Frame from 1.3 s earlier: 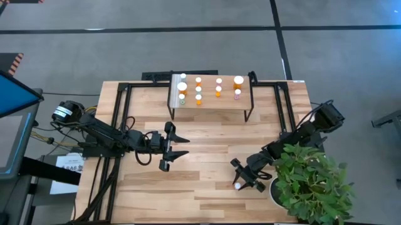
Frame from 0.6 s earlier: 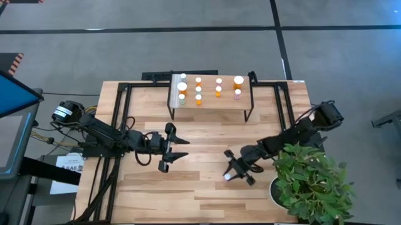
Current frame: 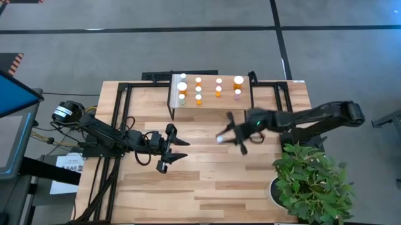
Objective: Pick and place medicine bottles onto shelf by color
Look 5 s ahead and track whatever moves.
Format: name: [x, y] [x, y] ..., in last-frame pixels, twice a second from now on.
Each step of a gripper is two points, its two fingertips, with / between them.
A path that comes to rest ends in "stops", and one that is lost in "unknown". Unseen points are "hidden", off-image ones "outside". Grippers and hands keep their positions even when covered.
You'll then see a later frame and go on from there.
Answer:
small pink medicine bottle: [219, 141] [223, 104] [220, 101] stops
robot's left gripper: [190, 145]/[188, 154] [190, 145]/[188, 154] [190, 144]/[188, 153] [190, 144]/[188, 153] [190, 144]/[188, 153] [190, 144]/[188, 153] [191, 140]/[191, 149] [177, 118]/[178, 126] [155, 110]/[158, 117] [152, 117]/[153, 120] [156, 126]/[156, 126]
robot's right gripper: [218, 145]/[216, 139] [221, 106]/[222, 100] [217, 103]/[218, 97] [217, 102]/[218, 96] [218, 100]/[220, 94] [218, 100]/[220, 93] [222, 95]/[224, 87] [245, 93]/[246, 88] [259, 111]/[259, 111] [266, 113]/[266, 113] [253, 123]/[253, 122]

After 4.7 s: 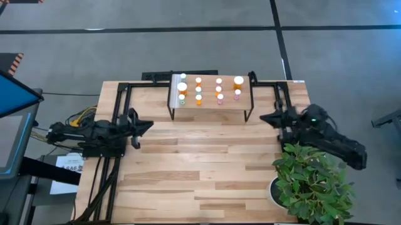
robot's left gripper: [154, 122]/[154, 123] [156, 127]/[156, 127] stops
robot's right gripper: [261, 116]/[261, 116] [251, 123]/[251, 123] stops

